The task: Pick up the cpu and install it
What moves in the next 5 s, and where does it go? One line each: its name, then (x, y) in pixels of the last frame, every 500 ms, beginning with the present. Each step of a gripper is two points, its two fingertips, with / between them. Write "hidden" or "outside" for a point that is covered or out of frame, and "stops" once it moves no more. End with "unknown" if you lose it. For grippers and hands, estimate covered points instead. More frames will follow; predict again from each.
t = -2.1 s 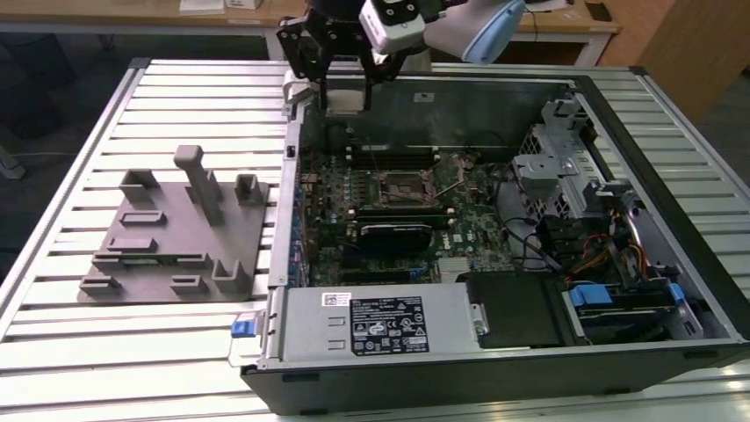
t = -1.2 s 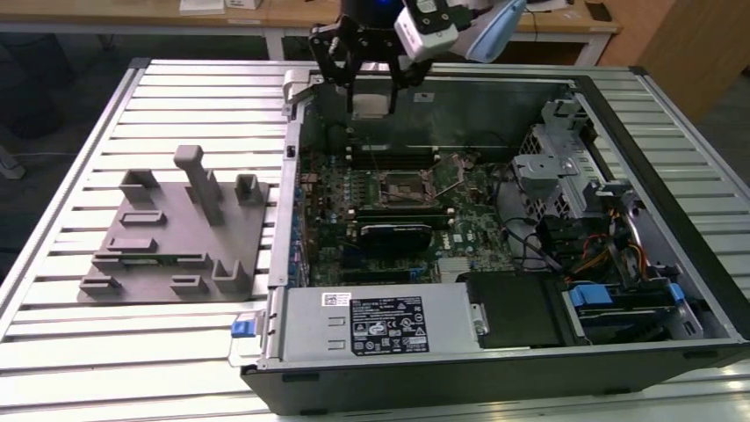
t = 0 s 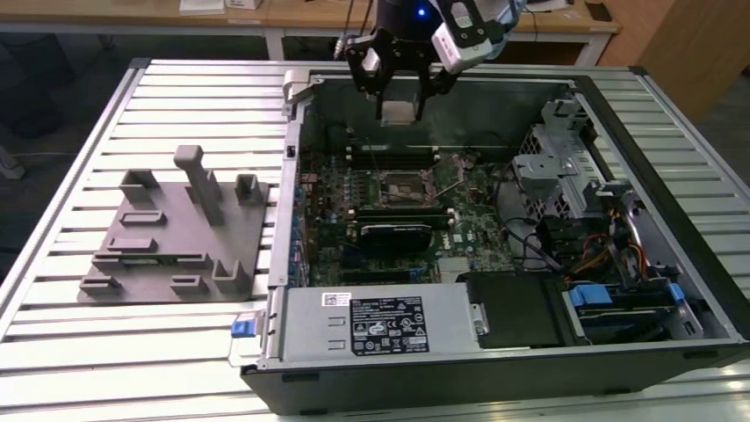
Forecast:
silver CPU chip: (398, 114) (399, 119) (400, 122) (401, 124) (402, 125) (404, 128) (406, 130) (408, 131) (408, 133) (408, 137) (408, 142)
gripper: (412, 126)/(380, 125) (413, 131)/(381, 130) (414, 135)/(382, 134) (415, 135)/(383, 134) (415, 136)/(383, 136) (417, 138)/(386, 138) (420, 140)/(389, 140) (421, 142)/(390, 142) (421, 144)/(390, 144) (420, 147)/(390, 147) (421, 152)/(391, 152)

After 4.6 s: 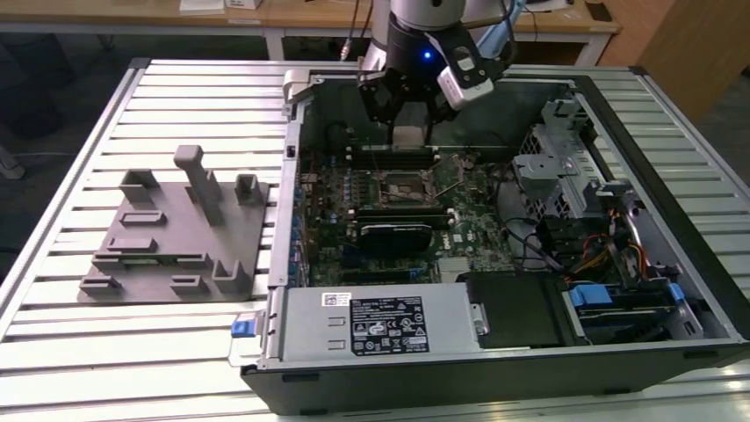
silver CPU chip: (408, 138) (409, 143) (409, 147) (409, 151) stops
gripper: (421, 148)/(390, 148) (421, 153)/(391, 153) (421, 157)/(391, 157) (420, 161)/(391, 161) stops

